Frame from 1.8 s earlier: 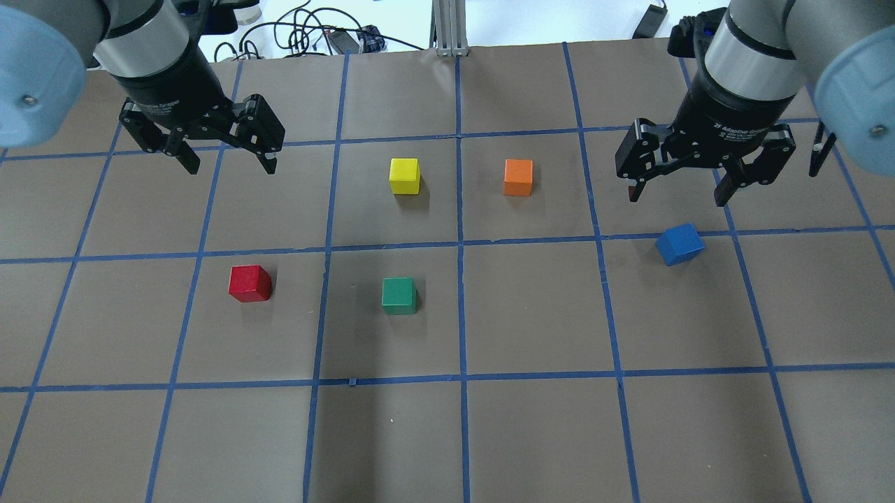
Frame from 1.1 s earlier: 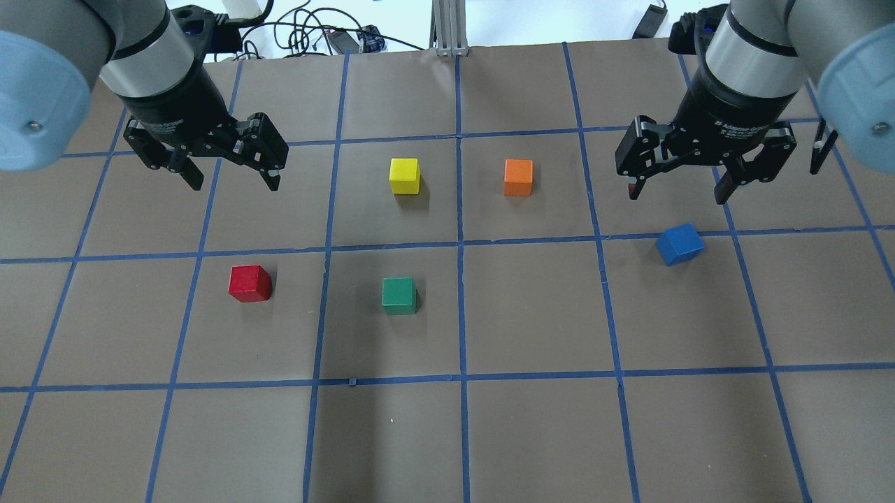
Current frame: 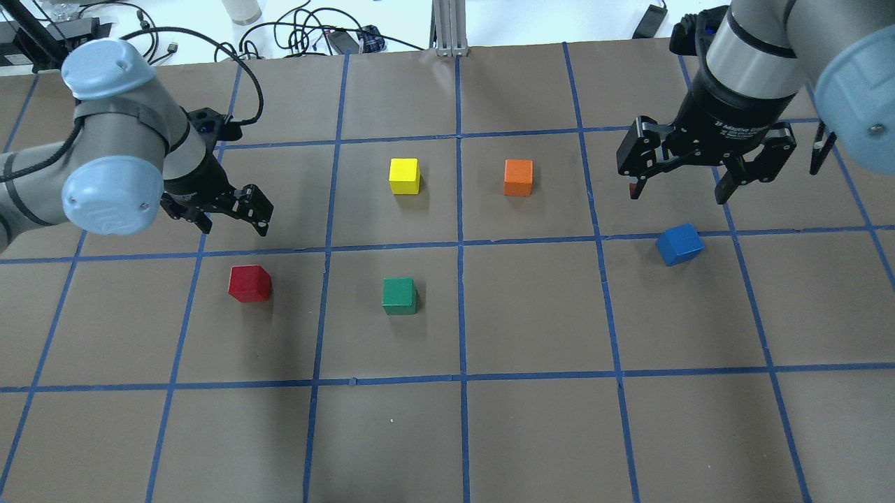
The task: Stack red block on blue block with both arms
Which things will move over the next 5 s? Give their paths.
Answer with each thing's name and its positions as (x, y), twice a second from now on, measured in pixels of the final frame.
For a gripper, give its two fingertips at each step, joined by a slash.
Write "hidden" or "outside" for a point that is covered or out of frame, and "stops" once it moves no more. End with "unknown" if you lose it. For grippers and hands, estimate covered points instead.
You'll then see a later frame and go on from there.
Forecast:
red block: (250, 284) (250, 284) (251, 283) (261, 264) (351, 225) (418, 217) (456, 232) stops
robot's left gripper: (211, 229)/(263, 230) (224, 260)/(273, 262) (235, 275)/(270, 277) (249, 258)/(277, 259) (327, 201)/(356, 199) (429, 211)/(458, 210) (440, 222)/(473, 222) (390, 180)/(441, 179) (228, 145)/(287, 150) (204, 152)/(271, 153) (195, 160)/(267, 161)
robot's right gripper: (636, 193)/(714, 198) (637, 194)/(715, 199) (636, 194)/(715, 199) (635, 192)/(713, 197) (634, 192)/(711, 197) (635, 193)/(712, 198) (634, 192)/(712, 197) (633, 194)/(710, 198) (622, 202)/(694, 207) (563, 172)/(627, 175) (484, 185)/(542, 187)

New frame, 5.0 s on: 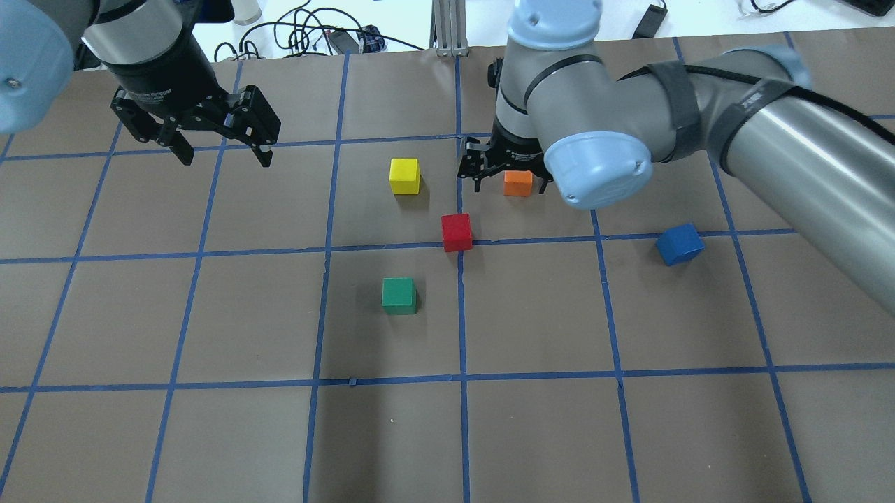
red block: (456, 232) (456, 232) (456, 232) (456, 232) (456, 232) (456, 232) (457, 227) (477, 203) (571, 181) (638, 199) (673, 211)
robot's right gripper: (482, 186)/(540, 188) (453, 205)/(507, 203) (449, 210)/(500, 209) (446, 220)/(496, 221) (436, 224)/(485, 226) (430, 229)/(475, 230) (441, 230)/(470, 230) (465, 202)/(496, 203) (554, 177)/(588, 181) (619, 200)/(654, 200) (656, 212)/(688, 207)

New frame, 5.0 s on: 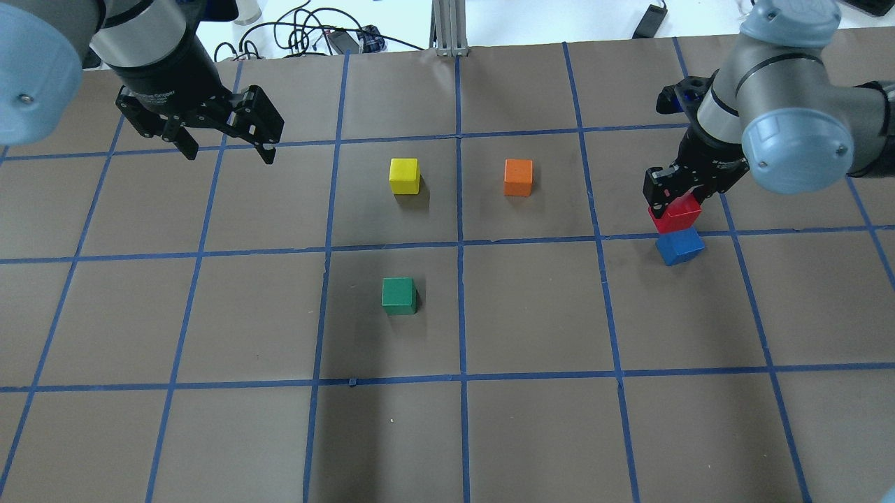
red block: (674, 211) (688, 217) (700, 224) (697, 226) stops
robot's right gripper: (657, 213)/(689, 207) (686, 228)/(714, 218) (685, 227)/(713, 217) (682, 229)/(710, 219) (680, 231)/(707, 222) (677, 231)/(711, 220) (680, 209)/(729, 195) (702, 174)/(765, 165) (631, 172)/(701, 171) (613, 174)/(686, 174) (624, 170)/(700, 170)

